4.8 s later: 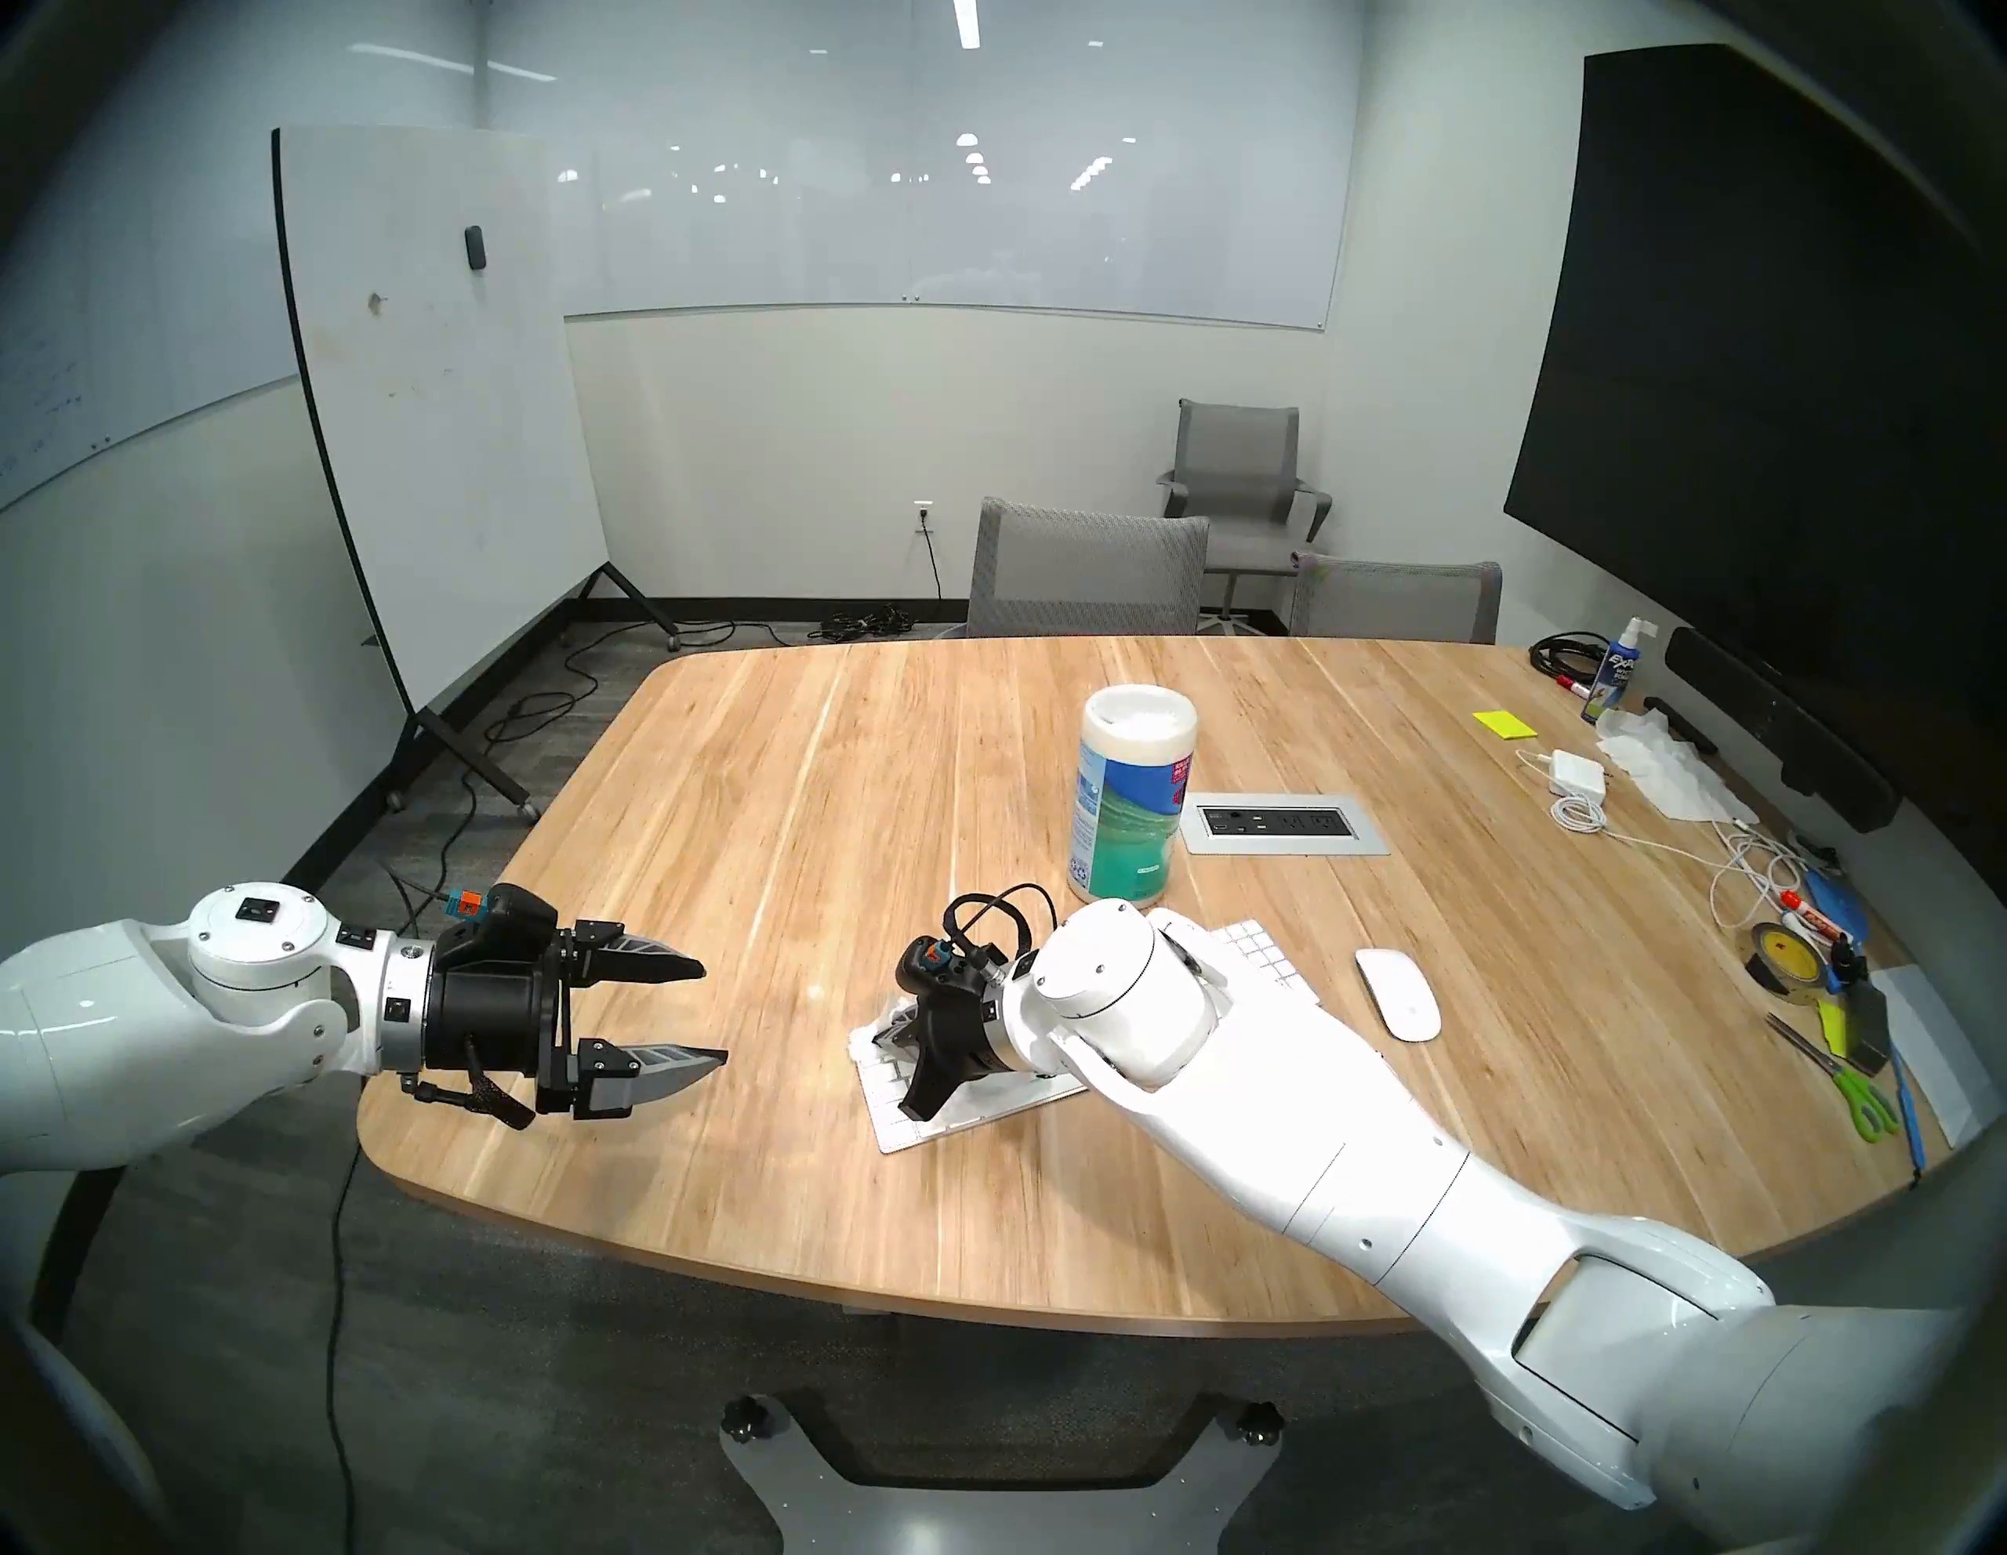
white disinfecting wipe: (938, 1053) (962, 1026) (1004, 1006) (1054, 991) (1091, 977) (1123, 965) (1154, 953) (1188, 951) (1218, 952) (1273, 948) (1308, 937)
robot's right gripper: (881, 1037)/(880, 1041) (913, 1006)/(912, 1009) (963, 989)/(962, 991) (1008, 972)/(1006, 974) (1052, 949)/(1050, 951) (1082, 926)/(1081, 928) (1111, 913)/(1109, 915) (1150, 905)/(1149, 906) (1190, 911)/(1189, 912) (1240, 902)/(1239, 904) (1290, 884)/(1288, 886)

